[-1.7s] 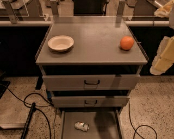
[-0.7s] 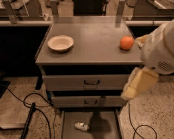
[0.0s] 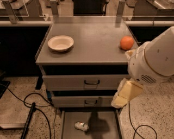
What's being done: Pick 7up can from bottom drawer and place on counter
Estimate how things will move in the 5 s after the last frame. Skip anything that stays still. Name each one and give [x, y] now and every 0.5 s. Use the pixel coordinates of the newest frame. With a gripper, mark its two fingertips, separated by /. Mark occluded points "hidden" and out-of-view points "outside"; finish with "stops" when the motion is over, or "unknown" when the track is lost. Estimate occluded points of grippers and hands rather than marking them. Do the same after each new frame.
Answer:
robot gripper: [114, 106]/[126, 53] [108, 116]/[120, 65] [102, 127]/[113, 80] [97, 134]/[108, 91] [97, 135]/[108, 92] [96, 137]/[107, 98] [95, 138]/[105, 104] [94, 138]/[104, 110] [93, 138]/[102, 116] [93, 138]/[101, 119] [91, 138]/[100, 118]

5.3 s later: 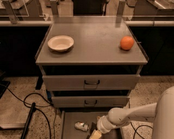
robot gripper: [89, 138]/[98, 118] [89, 138]/[99, 118] [89, 138]/[100, 118] [88, 138]/[99, 118] [85, 138]/[95, 118] [83, 138]/[94, 117] [82, 137]/[92, 116] [80, 137]/[91, 117] [79, 136]/[90, 117] [78, 136]/[89, 117] [76, 137]/[86, 118]

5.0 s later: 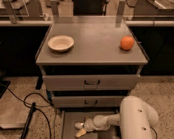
7up can: [82, 127] [82, 127] [82, 127] [80, 127] [80, 127] [80, 127] [82, 127] [87, 126] [93, 125] [94, 124] [97, 122]
robot gripper: [76, 137]/[86, 118] [76, 136]/[85, 119] [76, 135]/[84, 121] [77, 132]/[81, 123] [77, 131]/[81, 123] [77, 131]/[81, 123] [79, 132]/[83, 123] [84, 131]/[90, 123] [91, 130]/[98, 122] [92, 129]/[99, 121] [95, 126]/[103, 119]

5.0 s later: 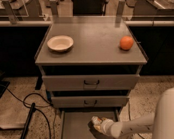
7up can: [97, 122] [98, 119] [100, 116] [101, 112] [102, 107] [104, 103] [107, 97] [110, 91] [116, 81] [121, 73] [124, 69]
robot gripper: [95, 126]/[103, 119] [96, 124]/[104, 116] [97, 121]/[105, 113] [97, 117]/[107, 109] [99, 113]/[108, 104] [101, 108]/[110, 99] [103, 103]/[113, 93] [106, 98]/[117, 87] [111, 88]/[123, 78] [116, 79]/[129, 69] [118, 76]/[132, 66]

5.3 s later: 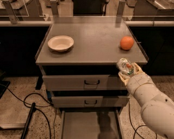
7up can: [125, 67] [127, 58] [128, 49] [127, 41] [120, 35] [118, 34] [114, 33] [109, 33] [104, 33] [96, 32] [89, 35]
robot gripper: [120, 73]/[134, 64] [120, 64]/[136, 55] [121, 55]/[137, 46] [119, 47]/[136, 39] [112, 40]/[130, 35] [111, 39]/[128, 33] [108, 39]/[124, 32] [103, 39]/[119, 31] [98, 39]/[113, 30] [92, 38]/[105, 29] [86, 40]/[97, 31]

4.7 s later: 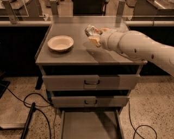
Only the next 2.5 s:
7up can: [93, 32] [87, 36] [83, 41] [84, 41] [84, 41] [84, 43]
robot gripper: [89, 38]/[102, 29] [84, 41]/[95, 32] [81, 45]/[91, 35] [81, 45]/[91, 35] [82, 45]/[91, 35] [80, 47]/[90, 36]

